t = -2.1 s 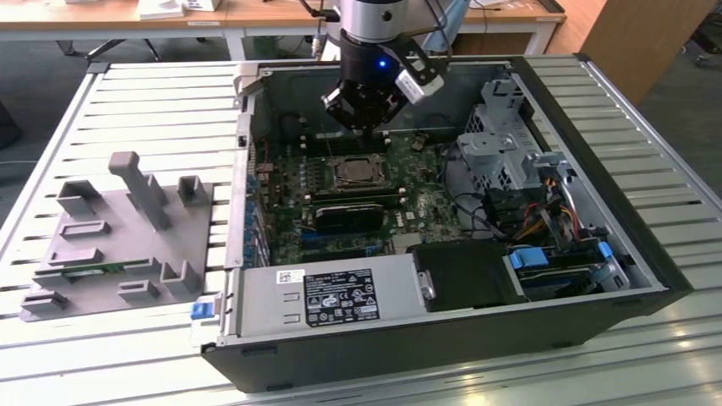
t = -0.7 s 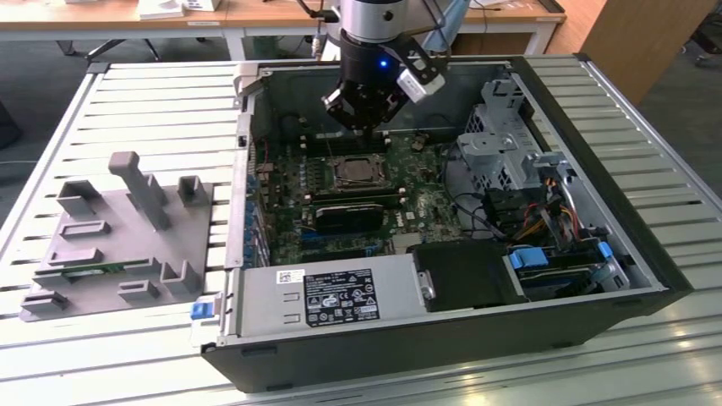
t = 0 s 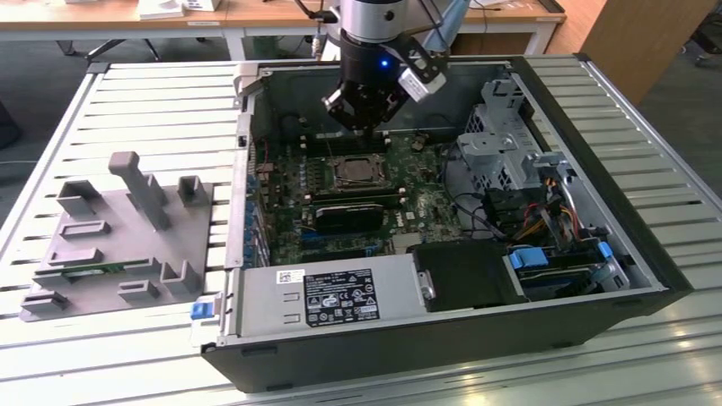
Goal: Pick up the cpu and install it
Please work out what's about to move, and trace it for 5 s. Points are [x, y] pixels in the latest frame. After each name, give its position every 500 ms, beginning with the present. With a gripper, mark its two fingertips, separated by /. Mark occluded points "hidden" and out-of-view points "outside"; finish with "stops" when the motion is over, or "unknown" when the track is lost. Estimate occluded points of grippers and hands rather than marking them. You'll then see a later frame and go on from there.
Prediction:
gripper: [364, 155]/[364, 155] [364, 155]/[364, 155] [364, 155]/[364, 155] [364, 155]/[364, 155] [364, 155]/[363, 156] [356, 156]/[355, 156] [346, 157]/[346, 157] [344, 158]/[344, 158] [338, 158]/[337, 158] [329, 159]/[328, 159] [324, 158]/[323, 158]

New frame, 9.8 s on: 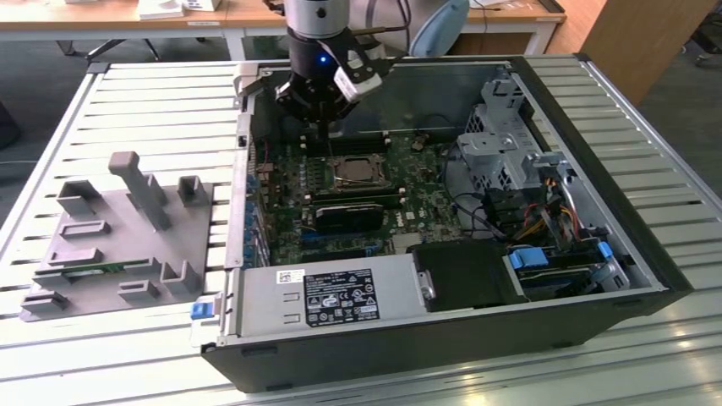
metal CPU socket lever: [331, 148] [331, 148] [332, 148] [332, 148] [332, 148] [332, 148] [332, 148] [332, 147] [333, 147] [340, 147] [345, 148]
gripper: [324, 149]/[323, 149] [325, 149]/[325, 149] [327, 149]/[327, 149] [328, 149]/[327, 149] [328, 149]/[327, 150] [327, 151]/[326, 151] [325, 151]/[324, 151] [324, 148]/[324, 148] [327, 146]/[326, 146] [335, 146]/[335, 146] [339, 146]/[338, 146]

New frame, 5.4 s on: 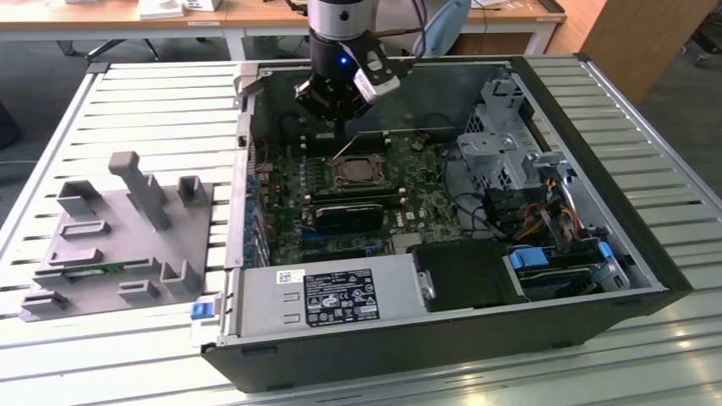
gripper: [339, 146]/[338, 146] [342, 148]/[342, 148] [346, 148]/[346, 148] [348, 147]/[347, 147] [352, 148]/[351, 148] [356, 149]/[355, 149] [358, 150]/[357, 150] [359, 152]/[358, 152] [360, 154]/[360, 154] stops

